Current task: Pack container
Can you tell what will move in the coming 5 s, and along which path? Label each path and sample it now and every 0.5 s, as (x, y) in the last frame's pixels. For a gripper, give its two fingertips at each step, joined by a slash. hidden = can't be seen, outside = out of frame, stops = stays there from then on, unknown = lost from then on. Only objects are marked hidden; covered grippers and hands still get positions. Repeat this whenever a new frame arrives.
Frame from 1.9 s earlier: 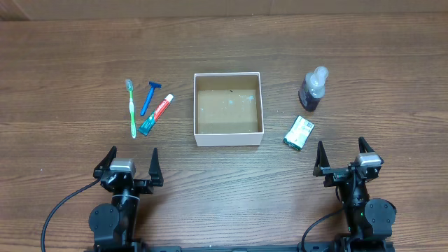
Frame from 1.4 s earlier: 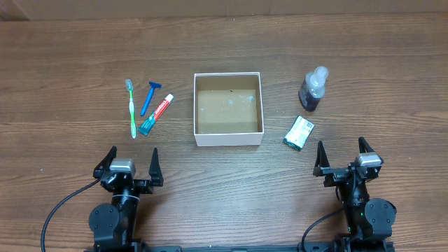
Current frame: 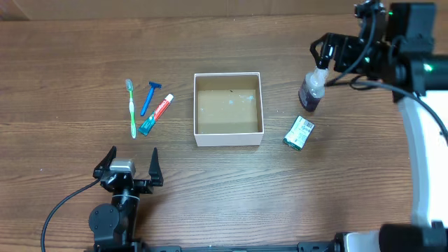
dark soap bottle with clear pump: (313, 90) (313, 90) (311, 89) (310, 92) (308, 92) (274, 77) hidden hidden hidden hidden (213, 105)
robot's right gripper: (311, 48)/(345, 51) (313, 65)/(344, 69) (301, 75)/(322, 76) (312, 74)/(319, 74) (312, 73)/(318, 73) (267, 53)/(275, 53) (222, 64)/(229, 65) (214, 77)/(221, 78) (211, 80)/(217, 82) (213, 77)/(220, 79) (210, 76)/(222, 80)

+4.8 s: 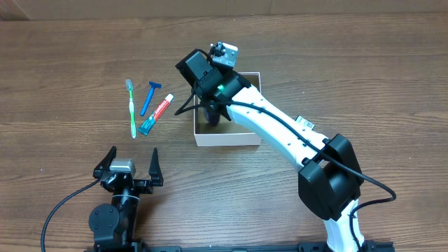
dark soap bottle with clear pump: (212, 106) (216, 102) (214, 100) (213, 100) (208, 101) stops
robot's right gripper: (210, 77)/(222, 80) (206, 75)/(222, 79) (234, 71)/(251, 74) (226, 104)/(241, 107) (221, 104)/(235, 108) (213, 98)/(228, 101) (216, 97)/(233, 99) (214, 92)/(231, 92) (215, 95)/(231, 93) (254, 78)/(279, 81) (292, 106)/(315, 118)

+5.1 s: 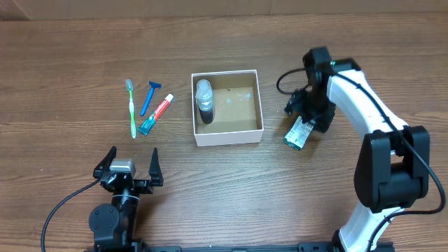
green and white soap packet: (299, 133) (300, 134) (295, 108) (288, 74) (250, 84) (242, 93) (234, 102) stops
robot's right gripper: (291, 116)/(313, 128) (292, 129)/(310, 141) (294, 132)/(307, 139) (279, 69)/(294, 73) (224, 96)/(239, 95) (224, 101)/(238, 99) (228, 101)/(241, 100) (228, 102)/(243, 101) (226, 102)/(244, 101) (223, 86)/(242, 83) (272, 63)/(297, 66)

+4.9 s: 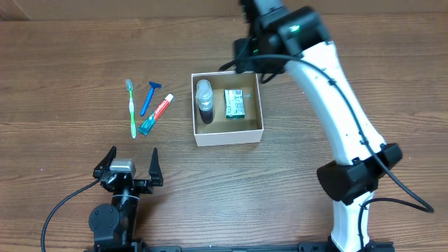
red and teal toothpaste tube: (156, 115) (156, 115) (156, 115) (156, 115) (156, 115) (156, 115) (156, 115) (154, 105) (150, 70) (178, 69) (231, 103)
robot's left gripper: (116, 147)/(154, 149) (116, 147)/(154, 149) (126, 147)/(162, 151) (123, 125)/(158, 121) (137, 108)/(167, 113) (149, 105)/(171, 112) (153, 104)/(166, 108) (160, 107)/(162, 107) (156, 92)/(158, 92) (197, 49)/(199, 51) (244, 99)/(244, 100)
robot's right gripper: (243, 64)/(268, 65) (361, 50)/(394, 72) (387, 52)/(417, 78) stops

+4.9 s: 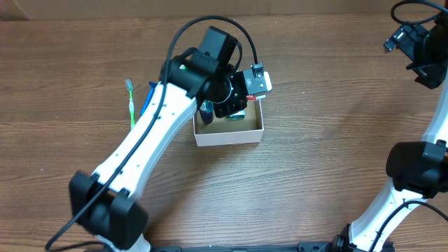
red and teal toothpaste tube: (232, 101) (229, 116) (228, 122) stops
blue razor: (149, 97) (149, 97) (149, 97) hidden hidden (149, 97) (149, 97) (149, 97) (151, 99) (143, 70) (224, 60)
robot's left gripper: (245, 96)/(245, 98) (238, 114)/(238, 116) (234, 120)/(234, 124) (243, 108)/(243, 122) (230, 39)/(245, 63) (117, 68)/(143, 68) (134, 93)/(159, 94) (145, 104)/(160, 105) (153, 105)/(154, 105) (146, 76)/(147, 76) (219, 71)/(220, 72)

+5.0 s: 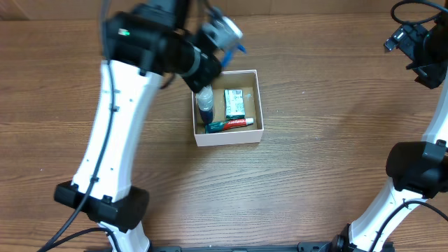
blue razor: (224, 60) (236, 109) (234, 120) hidden (234, 126) stops
robot's left gripper: (219, 71)/(220, 72) (228, 113)/(228, 115) (225, 123)/(225, 124) (226, 119)/(226, 120) (244, 97)/(245, 107) (172, 47)/(209, 70) (116, 83)/(155, 83) (115, 90)/(158, 85) (124, 106)/(158, 92) (111, 114)/(141, 99) (121, 114)/(151, 103)

